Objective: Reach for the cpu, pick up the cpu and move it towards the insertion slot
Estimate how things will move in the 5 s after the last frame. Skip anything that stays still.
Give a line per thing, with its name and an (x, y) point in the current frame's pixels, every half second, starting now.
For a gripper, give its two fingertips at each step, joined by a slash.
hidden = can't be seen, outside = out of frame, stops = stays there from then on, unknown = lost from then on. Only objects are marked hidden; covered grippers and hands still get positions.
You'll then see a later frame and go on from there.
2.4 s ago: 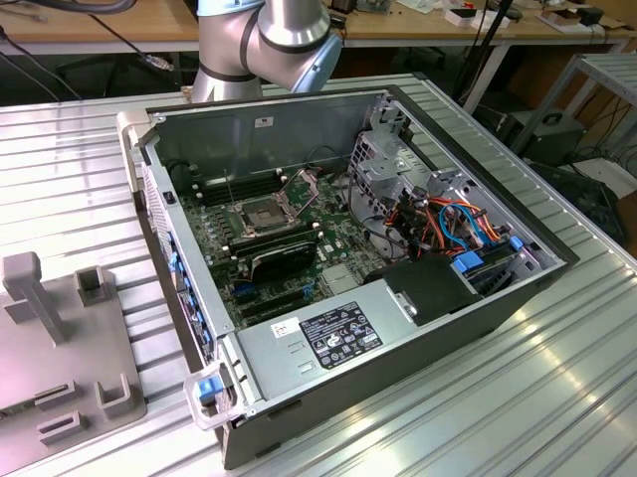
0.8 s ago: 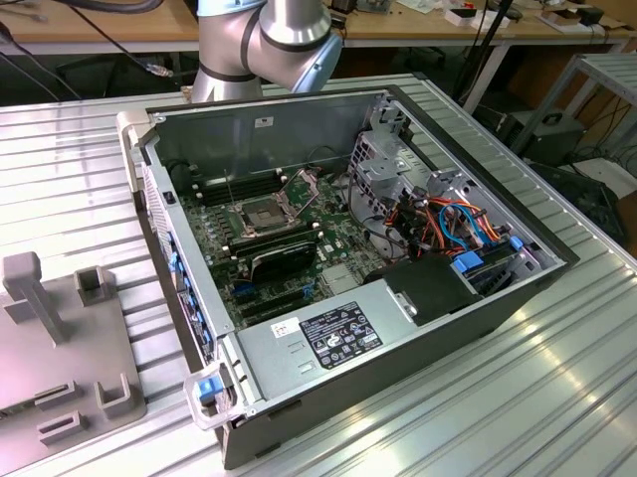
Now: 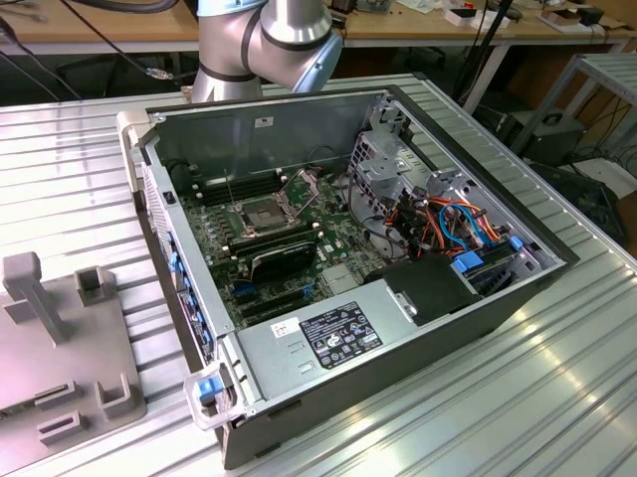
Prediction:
gripper: outside outside outside outside outside outside outside outside outside (7, 241)/outside (18, 239)/outside

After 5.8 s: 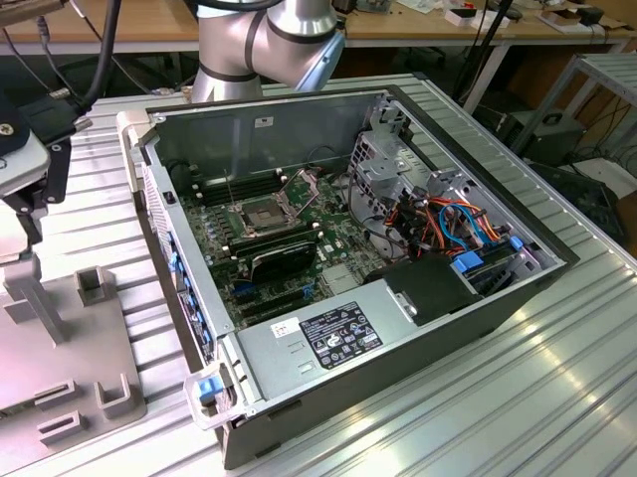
square silver CPU chip: (0, 241) (12, 238) (23, 236) (35, 233) (46, 231) (57, 229) (69, 227) (80, 225) (90, 223) (101, 220) (108, 219)
gripper: (36, 235)/outside (46, 233)/outside (56, 231)/outside (70, 228)/(5, 239) (82, 225)/(18, 237) (93, 223)/(30, 234) (104, 221)/(43, 231) (113, 219)/(54, 229) (123, 217)/(64, 227) (131, 215)/(73, 225) (140, 212)/(83, 222)

